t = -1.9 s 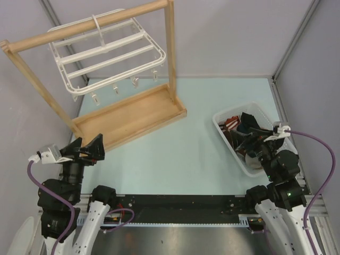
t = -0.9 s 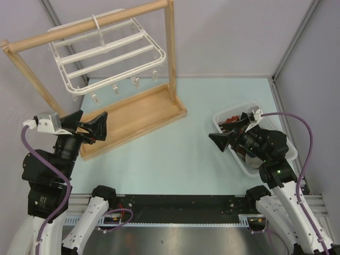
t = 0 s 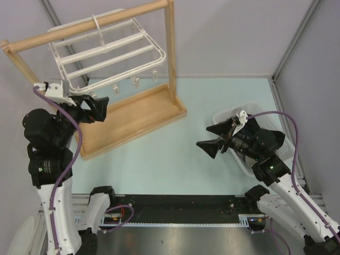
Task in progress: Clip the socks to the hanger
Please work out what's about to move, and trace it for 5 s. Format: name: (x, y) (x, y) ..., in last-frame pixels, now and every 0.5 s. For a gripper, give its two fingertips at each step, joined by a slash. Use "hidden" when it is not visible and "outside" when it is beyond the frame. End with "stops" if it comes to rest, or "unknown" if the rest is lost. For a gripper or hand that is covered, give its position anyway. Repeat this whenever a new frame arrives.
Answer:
robot's left gripper: (85, 95)/(107, 96) (90, 89)/(109, 94) (95, 92)/(109, 95) (98, 94)/(108, 96) (99, 97)/(107, 98) (109, 99)/(112, 100) (117, 103)/(120, 103) (117, 103)/(126, 102) (118, 103)/(128, 105) (110, 96)/(123, 99) (111, 95)/(123, 96)
robot's right gripper: (197, 142)/(206, 128) (197, 145)/(206, 131) (196, 147)/(205, 133) (197, 150)/(206, 136) (198, 151)/(208, 138) (185, 151)/(193, 136) (151, 137)/(162, 119) (134, 118)/(148, 100) (131, 114)/(144, 95) (128, 111)/(140, 92) (119, 108)/(130, 91)

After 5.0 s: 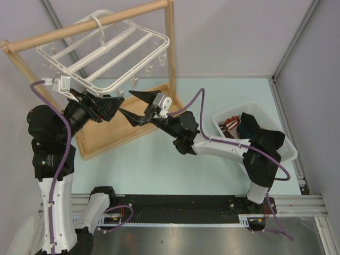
robot's left gripper: (111, 95)/(123, 96) (112, 95)/(123, 97) (112, 97)/(124, 99) (122, 118)/(135, 128) (105, 103)/(120, 107) (111, 98)/(123, 100) (114, 94)/(126, 96) (115, 93)/(126, 95) (118, 91)/(126, 93) (118, 90)/(126, 92) (120, 91)/(123, 92)
robot's right gripper: (118, 108)/(129, 91) (115, 102)/(124, 89) (118, 98)/(120, 94) (117, 101)/(119, 98) (117, 105)/(119, 101) (121, 102)/(123, 98) stops

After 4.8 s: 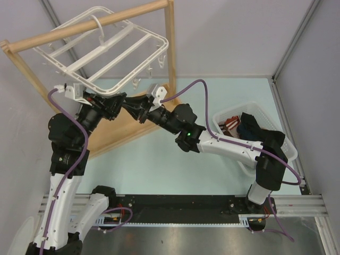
black sock: (261, 132) (261, 132) (261, 132) (261, 132) (261, 132) (261, 131) (260, 130) (257, 128) (238, 121) (203, 119) (161, 124)
robot's left gripper: (120, 91)/(125, 92) (118, 90)/(122, 91) (117, 91)/(121, 91) (117, 95)/(120, 95) (119, 95)/(122, 95) (118, 96)/(122, 96) (119, 96)/(122, 96) (119, 96)/(122, 97) (119, 97)/(122, 97) (122, 97)/(125, 98) (125, 97)/(128, 98)
robot's right gripper: (120, 102)/(122, 99) (118, 110)/(125, 99) (155, 107)/(173, 94) (242, 105)/(261, 109) (244, 121)/(258, 126) (230, 126)/(244, 129) (239, 119)/(248, 121) (239, 126)/(242, 126) (242, 117)/(242, 117) (197, 108)/(197, 108) (150, 117)/(150, 117)

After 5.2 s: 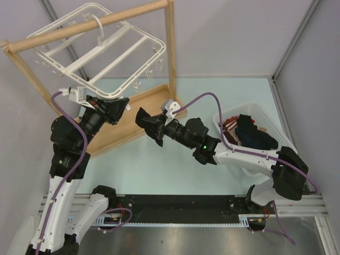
white plastic clip hanger: (100, 52) (98, 50) (97, 49) (97, 49) (98, 50) (104, 50) (106, 51) (107, 52) (107, 50) stops
black sock: (149, 125) (141, 120) (140, 120) (139, 119) (136, 118) (128, 113) (115, 120) (108, 121) (111, 113) (109, 113) (90, 123)
robot's left gripper: (125, 97)/(128, 98) (126, 98)/(129, 98) (126, 98)/(129, 99) (126, 98)/(129, 99) (125, 98)/(129, 99) (123, 103)/(135, 104) (103, 107)/(121, 109) (96, 111)/(115, 114) (105, 99)/(122, 103) (106, 89)/(123, 89) (114, 87)/(129, 87)
robot's right gripper: (143, 119)/(143, 119) (136, 113)/(136, 113) (135, 112)/(135, 112) (133, 110)/(133, 110) (130, 111)/(130, 111) (126, 113)/(133, 106) (130, 112)/(140, 102) (128, 105)/(140, 93) (128, 111)/(140, 98) (134, 113)/(146, 100) (133, 110)/(144, 97)

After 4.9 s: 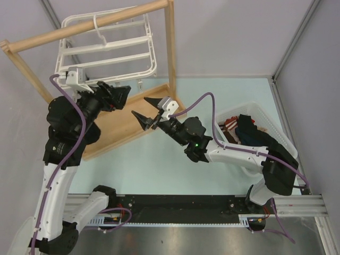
black sock: (87, 125) (106, 113) (90, 125) (112, 119) (108, 124) (115, 122) (106, 121) (113, 124) (110, 123) (110, 125) (110, 122)
black sock: (256, 132) (256, 132) (256, 132) (256, 132) (256, 132) hidden (256, 132) (256, 132) (256, 130) (247, 123) (188, 116)
robot's left gripper: (113, 86)/(129, 86) (113, 90)/(124, 89) (110, 92)/(116, 91) (120, 95)/(124, 94) stops
robot's right gripper: (133, 110)/(144, 97) (132, 110)/(144, 98) (131, 112)/(143, 99) (130, 112)/(141, 99) (139, 115)/(151, 103) (216, 104)/(232, 103) (250, 117)/(261, 121) (242, 121)/(249, 123) (246, 122)/(246, 122) (249, 109)/(249, 109) (185, 108)/(185, 108)

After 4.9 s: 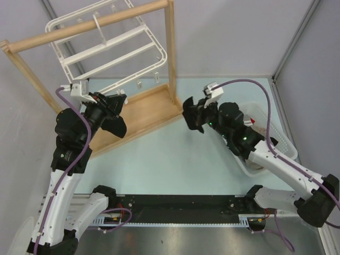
black sock: (110, 122) (108, 124) (112, 123) (111, 123) (110, 124) (110, 124) (113, 125) (112, 123) (112, 124) (106, 122) (102, 123)
black sock: (192, 115) (150, 125) (137, 116) (136, 116) (135, 116) (135, 116) (134, 116) (133, 114) (132, 113) (128, 112) (119, 117)
robot's left gripper: (122, 95)/(125, 95) (122, 95)/(125, 95) (123, 95)/(126, 95) (123, 95)/(126, 95) (123, 95)/(126, 95) (123, 95)/(126, 95) (122, 95)/(125, 95) (122, 95)/(125, 95) (121, 96)/(126, 96) (116, 100)/(131, 100) (96, 105)/(114, 104)
robot's right gripper: (189, 107)/(189, 107) (148, 117)/(148, 117) (134, 109)/(134, 109) (132, 106)/(132, 106) (131, 109)/(131, 109) (131, 109)/(131, 109) (131, 108)/(131, 108) (129, 106)/(129, 106) (128, 104)/(128, 104) (124, 107)/(131, 100) (132, 107)/(140, 99)

